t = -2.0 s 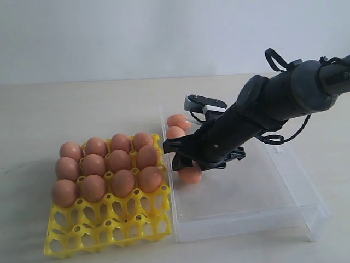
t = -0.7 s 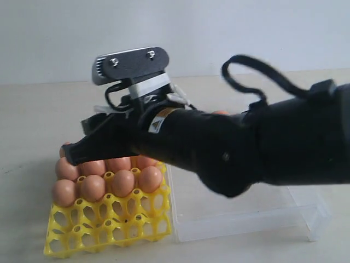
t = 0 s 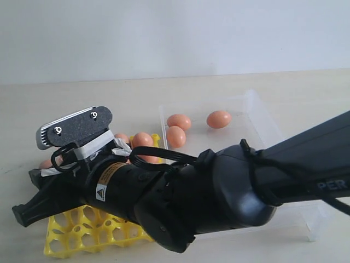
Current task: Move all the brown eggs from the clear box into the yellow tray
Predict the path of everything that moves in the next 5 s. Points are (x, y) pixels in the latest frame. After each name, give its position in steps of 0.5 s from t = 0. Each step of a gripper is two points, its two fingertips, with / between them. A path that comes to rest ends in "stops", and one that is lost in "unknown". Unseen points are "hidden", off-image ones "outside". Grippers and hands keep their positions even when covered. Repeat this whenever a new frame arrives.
robot's right gripper: (31, 178)/(63, 161) (35, 189)/(67, 176) (34, 192)/(66, 181) (33, 194)/(65, 185) (27, 203)/(59, 192) (30, 205)/(62, 195) (28, 206)/(64, 194) (26, 155)/(63, 135) (193, 109)/(197, 108) (198, 113)/(219, 108) (189, 108)/(209, 100)

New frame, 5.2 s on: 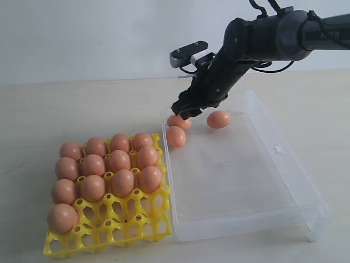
brown egg: (179, 122) (180, 122) hidden (174, 127) (174, 129) (173, 130) (171, 130) (174, 128) (177, 126) (179, 117) (184, 96)
brown egg: (176, 136) (178, 137) (193, 141) (193, 148) (193, 160) (194, 170) (192, 181) (192, 194) (191, 206) (192, 210) (192, 205)
robot's right gripper: (183, 116)/(201, 105) (171, 126)/(189, 114) (172, 131)/(186, 122) (174, 128)/(185, 122) (182, 117)/(182, 117) (171, 124)/(191, 118) (162, 129)/(183, 128) (165, 123)/(185, 124) (165, 125)/(185, 128) (166, 125)/(184, 125) (171, 90)/(191, 89)

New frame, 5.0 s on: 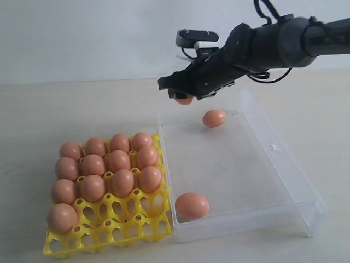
brown egg: (184, 96) hidden hidden hidden hidden hidden (91, 212) stops
robot's right gripper: (170, 93)/(190, 92) (108, 126)/(135, 116) (54, 185)/(86, 171) (53, 200)/(85, 186) (62, 201)/(94, 190) (62, 201)/(95, 189) (60, 200)/(96, 189) (70, 160)/(83, 152) (191, 169)/(213, 151) (195, 182)/(207, 161) (181, 195)/(193, 168)

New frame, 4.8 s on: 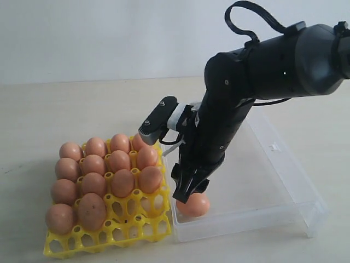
robot's right gripper: (182, 192)/(195, 165) (181, 200)/(193, 173) (180, 210)/(193, 179) (174, 208)/(185, 186) (159, 131)/(180, 113) (92, 133)/(124, 120) (92, 178)/(121, 167) (82, 187)/(112, 177) (88, 193)/(117, 183) (89, 191)/(118, 180) (90, 190)/(118, 179)

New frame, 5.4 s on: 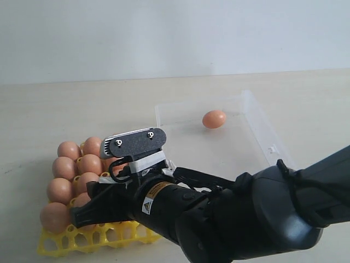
brown egg: (214, 119) (214, 119) (214, 119) (214, 119) (214, 119) (219, 116) (220, 116) (221, 116) (218, 110) (213, 101) hidden
clear plastic box: (230, 167) (230, 167) (230, 167) (230, 167) (231, 167) (236, 166) (238, 164) (239, 163) stops
robot's right gripper: (88, 190)/(120, 178) (83, 157)/(121, 142) (198, 86)/(198, 86) (200, 102)/(219, 111) (205, 113)/(223, 123) (207, 112)/(228, 125) (210, 105)/(231, 119) (212, 108)/(232, 121) (212, 110)/(229, 120) (192, 83)/(213, 85) (115, 133)/(142, 125)

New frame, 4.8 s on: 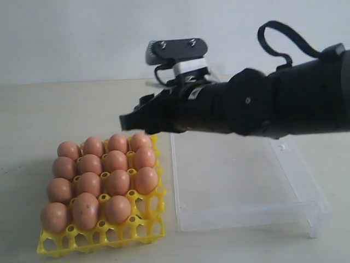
robot's right gripper: (138, 112)/(163, 106) (120, 173)/(146, 163) (117, 190)/(144, 179) (128, 199)/(154, 188) (128, 199)/(154, 188) (117, 177)/(153, 164) (138, 96)/(147, 92) (284, 29)/(284, 29) (259, 59)/(259, 59) (221, 76)/(221, 76) (250, 37)/(251, 37)

